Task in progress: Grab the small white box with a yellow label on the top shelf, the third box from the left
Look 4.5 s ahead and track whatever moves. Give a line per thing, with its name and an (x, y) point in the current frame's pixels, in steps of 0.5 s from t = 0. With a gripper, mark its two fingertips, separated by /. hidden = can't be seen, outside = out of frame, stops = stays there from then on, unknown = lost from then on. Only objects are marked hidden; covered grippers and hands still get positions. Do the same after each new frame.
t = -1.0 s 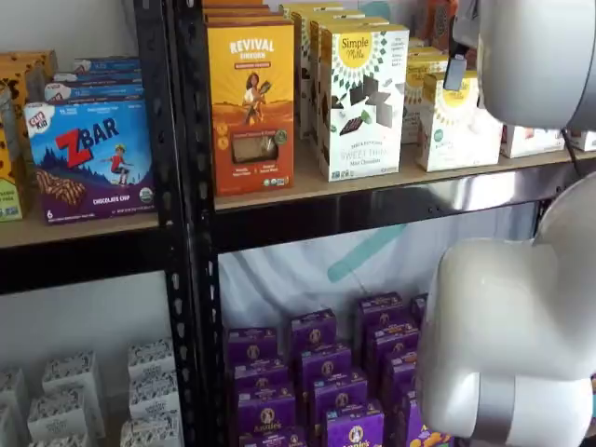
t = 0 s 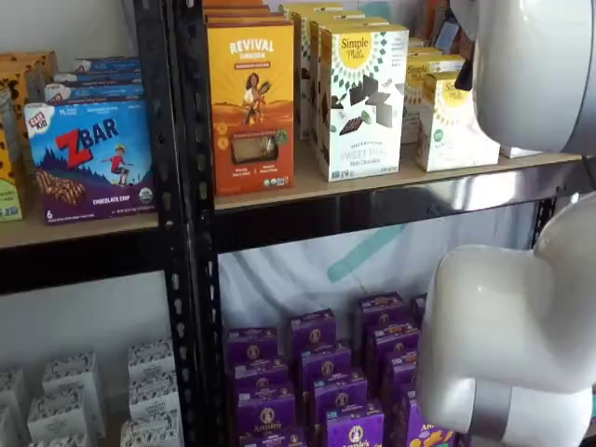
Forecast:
small white box with yellow label: (460, 121) (460, 121) (460, 121) (460, 121) (460, 121) (460, 121) (462, 120) (463, 120) (467, 121) (481, 129)
robot gripper: (444, 50)/(462, 88) (443, 63)/(466, 101) (444, 76)/(469, 110) (445, 85)/(468, 114) (447, 91)/(463, 114) (449, 96)/(459, 113) (452, 95)/(461, 112) (453, 93)/(463, 111) (455, 93)/(465, 110) (468, 98)/(477, 115)

